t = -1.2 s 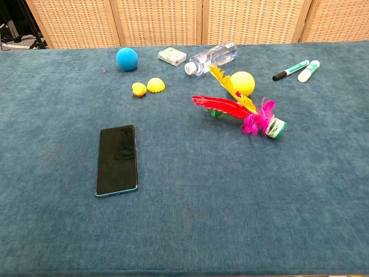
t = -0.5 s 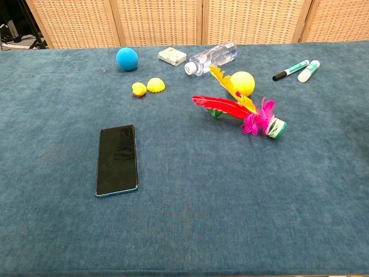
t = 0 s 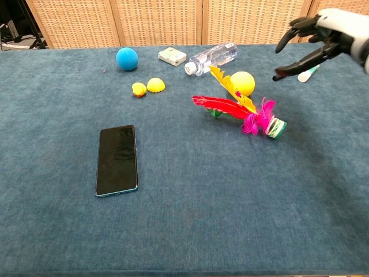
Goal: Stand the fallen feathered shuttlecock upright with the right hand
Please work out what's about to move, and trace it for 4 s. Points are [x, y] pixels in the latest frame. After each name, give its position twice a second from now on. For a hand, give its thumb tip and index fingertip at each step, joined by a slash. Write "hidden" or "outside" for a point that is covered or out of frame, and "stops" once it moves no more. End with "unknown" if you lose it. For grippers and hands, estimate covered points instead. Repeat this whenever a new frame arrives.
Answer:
colorful feathered shuttlecock: [246, 111] [246, 111] [246, 111] [246, 112] [229, 97] [256, 92] [275, 97] [281, 104] [300, 108]
right robot hand: [276, 70]/[277, 52] [241, 76]/[242, 64] [224, 81]/[225, 72] [221, 84]/[225, 78] [220, 63]/[227, 54] [253, 57]/[260, 41] [279, 66]/[283, 43] [295, 81]/[292, 50] [327, 100]/[321, 27]

